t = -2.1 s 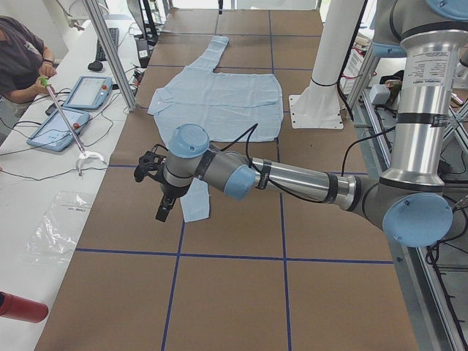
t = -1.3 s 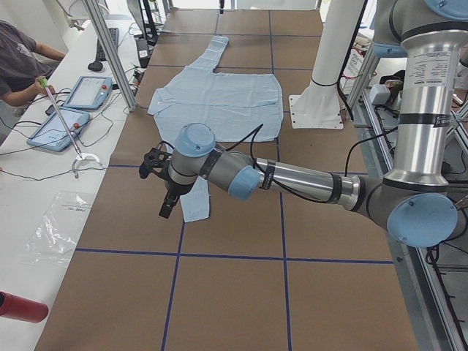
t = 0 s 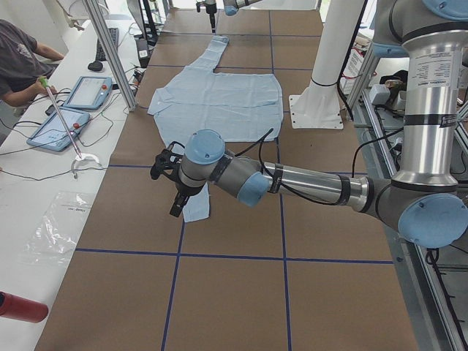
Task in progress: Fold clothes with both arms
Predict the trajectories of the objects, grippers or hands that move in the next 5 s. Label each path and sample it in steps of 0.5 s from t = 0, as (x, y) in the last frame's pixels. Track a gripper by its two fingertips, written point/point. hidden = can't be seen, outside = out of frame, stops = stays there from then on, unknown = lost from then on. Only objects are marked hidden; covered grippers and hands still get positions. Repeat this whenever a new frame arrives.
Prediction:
robot's left gripper: (176, 212)/(188, 188) (176, 211)/(188, 188) (176, 211)/(188, 188) (176, 211)/(188, 187) (176, 210)/(188, 187) (176, 210)/(188, 187) (175, 209)/(188, 186) (175, 207)/(187, 185) (177, 206)/(189, 184) (180, 206)/(192, 184) (186, 215)/(198, 195)
robot's right gripper: (214, 34)/(213, 29) (216, 38)/(216, 33) (216, 40)/(215, 35) (216, 40)/(216, 36) (216, 39)/(216, 39) (210, 37)/(210, 37) (208, 53)/(208, 53) (198, 80)/(198, 80) (191, 101)/(192, 101) (191, 111)/(191, 111) (192, 117)/(197, 115)

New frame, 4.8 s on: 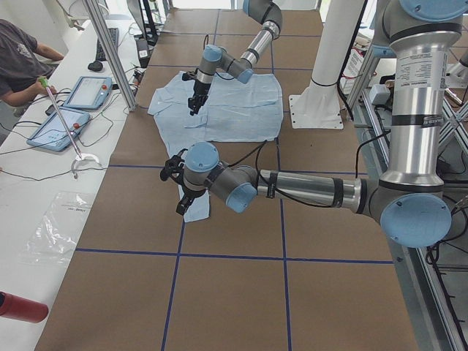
robot's left gripper: (184, 210)/(197, 190) (189, 220)/(198, 201) (186, 222)/(193, 204) (185, 220)/(191, 203) (184, 220)/(190, 204) (185, 221)/(190, 206) (186, 222)/(191, 208) (187, 220)/(190, 211) (188, 213)/(188, 213) (188, 211)/(188, 210) (194, 218)/(196, 206)
robot's right gripper: (192, 116)/(195, 114) (191, 115)/(201, 112) (195, 109)/(205, 106) (202, 97)/(211, 95) (206, 88)/(215, 86) stops

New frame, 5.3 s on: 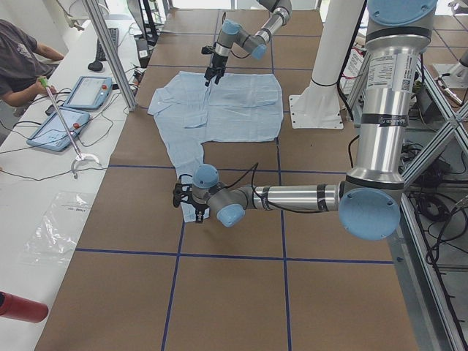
light blue long-sleeved shirt: (211, 118) (211, 118) (211, 118) (211, 118) (211, 117) (211, 117) (212, 115) (214, 110) (216, 107) stops
robot's left gripper: (200, 219)/(201, 206) (202, 217)/(201, 204) (206, 216)/(204, 204) (208, 217)/(207, 206) (209, 218)/(207, 208) (209, 208)/(209, 208) (198, 163)/(197, 163) (200, 104)/(200, 103) (208, 73)/(208, 73) (212, 68)/(212, 67) (219, 63)/(214, 50)
robot's right gripper: (207, 87)/(216, 85) (207, 87)/(216, 85) (207, 87)/(216, 84) (207, 86)/(215, 84) (207, 87)/(216, 85) (208, 88)/(216, 86) (210, 81)/(218, 78) (208, 67)/(215, 64) (210, 59)/(216, 55) (211, 59)/(217, 54) (220, 64)/(227, 60)

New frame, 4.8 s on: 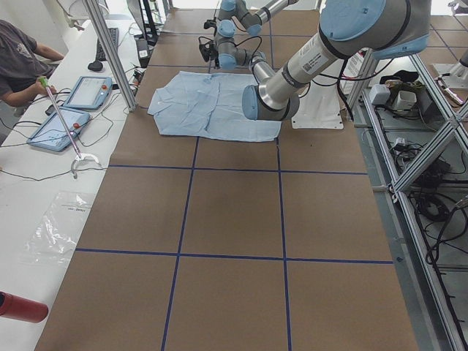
robot's left gripper: (216, 66)/(212, 56) (224, 70)/(219, 54) (223, 80)/(220, 64) (223, 81)/(220, 65) (223, 84)/(220, 67) (222, 84)/(219, 68) (223, 93)/(220, 78) (249, 121)/(246, 108) (267, 138)/(263, 126) (277, 140)/(272, 130) (276, 138)/(275, 137)
robot's right gripper: (214, 60)/(220, 56) (240, 71)/(247, 68) (262, 78)/(269, 74) (266, 77)/(272, 73) (269, 77)/(271, 76) (271, 78)/(273, 76) stops

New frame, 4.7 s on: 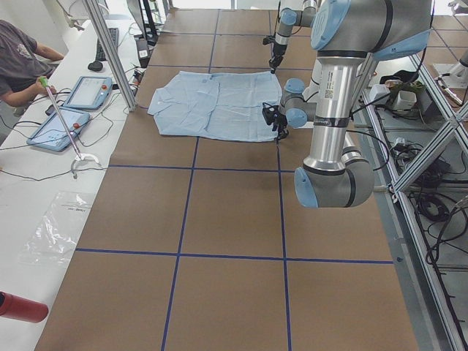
light blue long-sleeved shirt: (217, 106) (219, 105) (220, 103) (221, 102) (218, 102) (214, 102) (205, 104) stops
robot's left gripper: (277, 140)/(274, 133) (275, 139)/(275, 139) (276, 133)/(276, 133) (289, 114)/(289, 114) (279, 97)/(279, 97) (241, 92)/(241, 92) (209, 102)/(209, 102) (190, 121)/(189, 121) (183, 131)/(183, 131) (181, 135)/(181, 135) (177, 136)/(176, 135)
robot's right gripper: (272, 75)/(272, 75) (272, 75)/(272, 75) (273, 71)/(273, 71) (278, 60)/(278, 60) (272, 48)/(272, 48) (245, 47)/(245, 47) (220, 51)/(220, 51) (202, 60)/(202, 60) (192, 68)/(192, 68) (190, 72)/(190, 72) (189, 73)/(191, 72)

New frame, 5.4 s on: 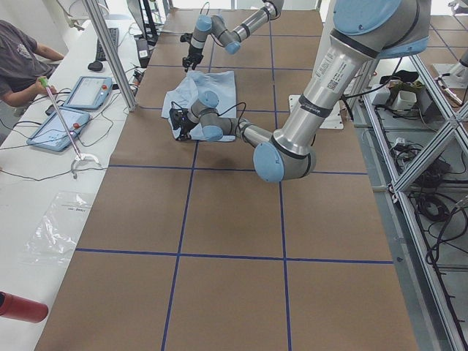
light blue long-sleeved shirt: (202, 106) (202, 106) (202, 106) (202, 106) (203, 106) (208, 104) (217, 102) (233, 98) (249, 95) stops
robot's left gripper: (176, 140)/(173, 130) (175, 140)/(172, 129) (175, 140)/(172, 129) (175, 140)/(172, 129) (175, 141)/(172, 130) (175, 142)/(173, 131) (177, 134)/(175, 123) (208, 121)/(205, 108) (243, 121)/(238, 109) (250, 126)/(245, 115) (249, 127)/(245, 118)
robot's right gripper: (190, 71)/(198, 69) (209, 71)/(219, 70) (224, 73)/(234, 71) (226, 75)/(235, 73) (228, 76)/(233, 75) (231, 74)/(232, 74) (256, 70)/(256, 70) (295, 69)/(295, 69) (289, 66)/(294, 61) (272, 62)/(280, 58) (270, 63)/(279, 59)

